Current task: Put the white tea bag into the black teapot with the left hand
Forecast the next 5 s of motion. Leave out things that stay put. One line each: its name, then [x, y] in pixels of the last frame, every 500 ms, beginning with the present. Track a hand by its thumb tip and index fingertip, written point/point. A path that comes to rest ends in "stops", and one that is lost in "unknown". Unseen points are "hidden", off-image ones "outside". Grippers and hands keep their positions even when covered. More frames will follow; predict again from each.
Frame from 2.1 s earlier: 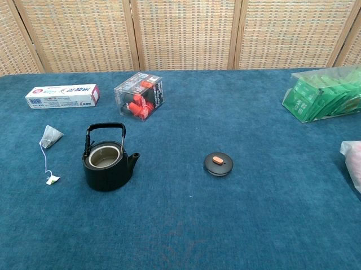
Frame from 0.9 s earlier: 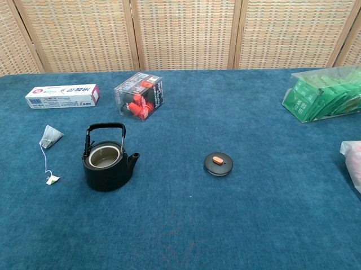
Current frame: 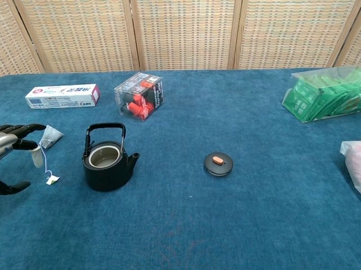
left robot hand: [29, 183]/[39, 166] [46, 186]/[55, 171] [52, 188]/[60, 174] [54, 188]/[61, 175] [54, 186]/[60, 173] [53, 186]/[59, 175] [54, 185]/[57, 178] [55, 183]/[57, 179] [53, 177]/[55, 177] [49, 171]/[52, 172] [42, 145]/[46, 146]

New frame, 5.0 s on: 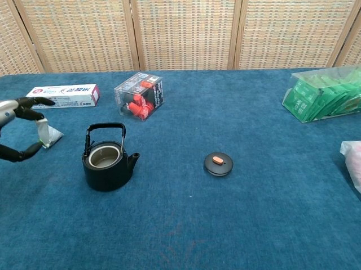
white tea bag: [50, 137] [58, 155] [69, 159] [78, 147] [101, 149] [99, 152] stops
left robot hand: [41, 143]/[45, 144] [32, 109]/[37, 111] [40, 89]/[45, 91] [57, 76]/[63, 78] [67, 71]/[73, 74] [66, 87]/[72, 89] [48, 108]/[54, 110] [25, 136]/[31, 138] [18, 152]/[37, 138] [5, 172]/[37, 126] [0, 166]/[36, 113]

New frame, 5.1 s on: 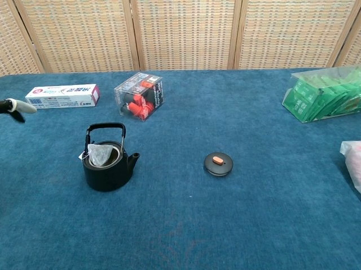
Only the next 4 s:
left robot hand: [0, 163]/[36, 111] [10, 143]/[55, 127] [43, 155]/[85, 144] [61, 162]/[100, 153] [64, 163]/[103, 153] [60, 157]/[100, 146] [58, 154]/[95, 143] outside outside

